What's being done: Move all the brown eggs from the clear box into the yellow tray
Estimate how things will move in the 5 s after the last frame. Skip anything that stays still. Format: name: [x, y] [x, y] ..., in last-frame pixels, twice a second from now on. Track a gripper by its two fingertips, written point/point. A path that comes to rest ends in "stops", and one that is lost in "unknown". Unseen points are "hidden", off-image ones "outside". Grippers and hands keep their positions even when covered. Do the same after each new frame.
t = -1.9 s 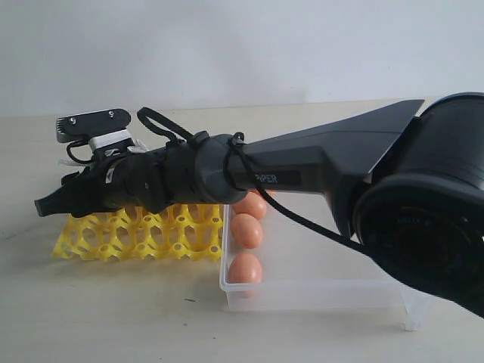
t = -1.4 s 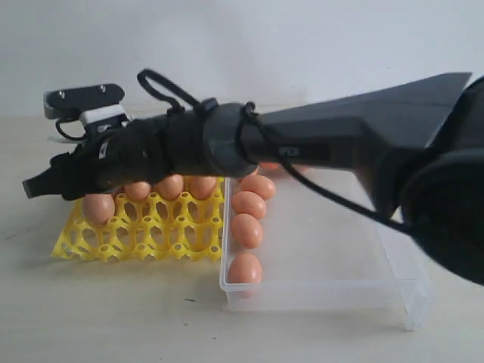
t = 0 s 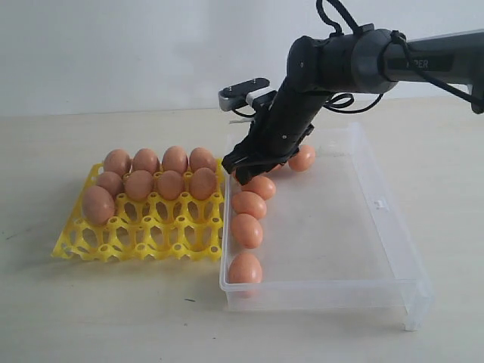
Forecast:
brown egg: [258, 187] [258, 182] [257, 177] [257, 172] hidden hidden hidden hidden hidden [132, 209] [132, 209]
brown egg: [247, 231] [249, 230] [251, 230] [252, 227] [249, 218] [245, 209] hidden hidden hidden hidden hidden
robot's right gripper: [239, 180]/[264, 168] [238, 188]/[260, 172] [239, 197]/[259, 183] [227, 158]/[249, 146] [169, 131]/[203, 125] [111, 172]/[144, 164] [106, 189]/[138, 179] [106, 182]/[138, 174] [101, 175]/[141, 165] [92, 160]/[136, 150] [219, 134]/[240, 129]

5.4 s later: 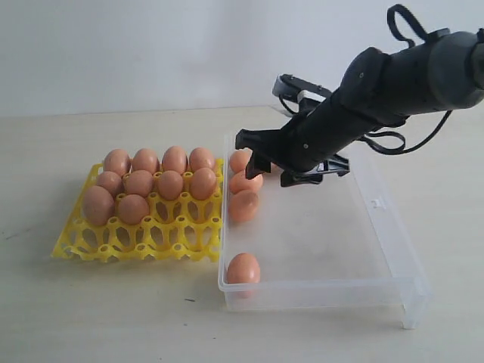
brown egg: [244, 206] [247, 205] [250, 205] [251, 204] hidden hidden hidden hidden [166, 206] stops
brown egg: [246, 183] [245, 183] [245, 184] [244, 186] [243, 190] stops
robot's right gripper: [247, 172]/[282, 180] [234, 194]/[266, 205] [234, 200]/[265, 211] [239, 192]/[268, 197] [192, 128]/[227, 121] [132, 177]/[166, 162] [137, 187]/[169, 174] [143, 197]/[175, 184] [140, 189]/[182, 173] [217, 85]/[224, 83] [242, 171]/[273, 168]

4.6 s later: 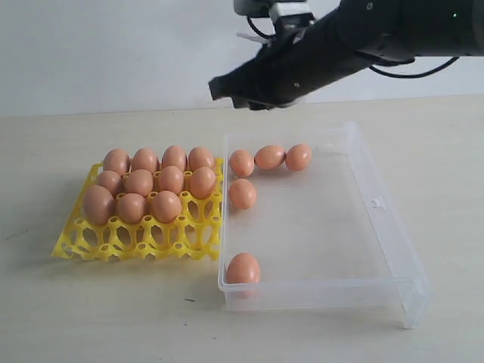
brown egg: [242, 194] [243, 194] [245, 193] [252, 190] [254, 189] [261, 195] [271, 212] [257, 210] [249, 210] [275, 212] [287, 227]
robot's right gripper: [234, 105]/[251, 103] [238, 172]/[269, 170] [233, 186]/[264, 185] [234, 192]/[264, 191] [235, 189]/[265, 186] [237, 178]/[264, 176] [250, 183]/[250, 183] [245, 166]/[263, 163] [242, 165]/[273, 156] [242, 195]/[273, 187] [244, 214]/[275, 205]

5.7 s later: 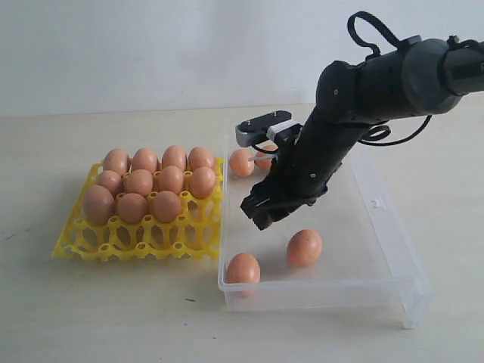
brown egg: [304, 248] [301, 247] [273, 236] [244, 225] stops
brown egg: hidden hidden hidden [298, 157] [302, 155] [306, 154] [304, 166] [302, 181] [302, 188] [302, 193] [296, 196]
robot's right gripper: [257, 226]/[286, 210] [243, 181]/[274, 164] [292, 156]/[326, 159] [279, 147]/[310, 155] [292, 148]/[322, 158] [294, 144]/[320, 154] [291, 136]/[316, 142] [263, 133]/[267, 132] [268, 154]/[299, 147] [271, 180]/[300, 172] [273, 189]/[302, 181]

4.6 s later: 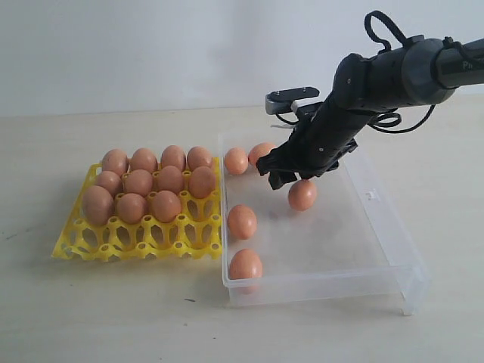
clear plastic box: [312, 217] [312, 217] [312, 217] [312, 217] [312, 217] [312, 217] [310, 217] [304, 218] stops
brown egg: [242, 222] [242, 222] [242, 222] [242, 222] [242, 222] [242, 222] [241, 222] [242, 218] [244, 216] [240, 148] hidden
brown egg: [302, 194] [295, 197] [293, 197] [292, 198] hidden hidden [240, 178] [237, 179] hidden [235, 179] hidden
brown egg: [246, 269] [246, 269] [246, 269] [246, 269] [246, 269] [246, 269] [244, 269] [235, 268] [231, 267] stops
robot's right gripper: [272, 184]/[301, 177] [273, 189]/[303, 182] [273, 189]/[304, 183] [271, 175]/[290, 158] [245, 176]/[266, 147] [228, 202]/[261, 190] [227, 223]/[260, 212] [223, 219]/[256, 211] [220, 209]/[253, 204] [224, 148]/[253, 144] [157, 154]/[190, 149]

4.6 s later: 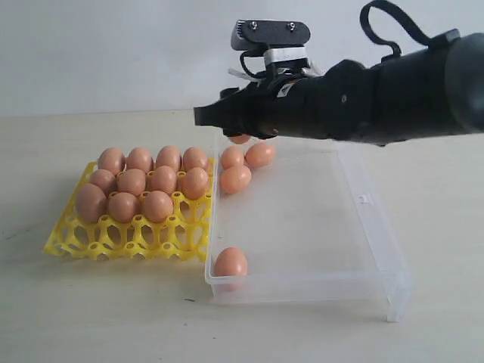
brown egg: [239, 131] hidden hidden hidden [191, 202] stops
robot's right gripper: [212, 114]/[245, 111] [156, 162]/[189, 156] [162, 178]/[194, 172] [160, 181]/[191, 175] [160, 182]/[191, 175] [166, 178]/[198, 171] [161, 169]/[198, 164] [170, 150]/[208, 144] [240, 141]/[274, 136] [224, 159]/[256, 160] [227, 167]/[257, 175]

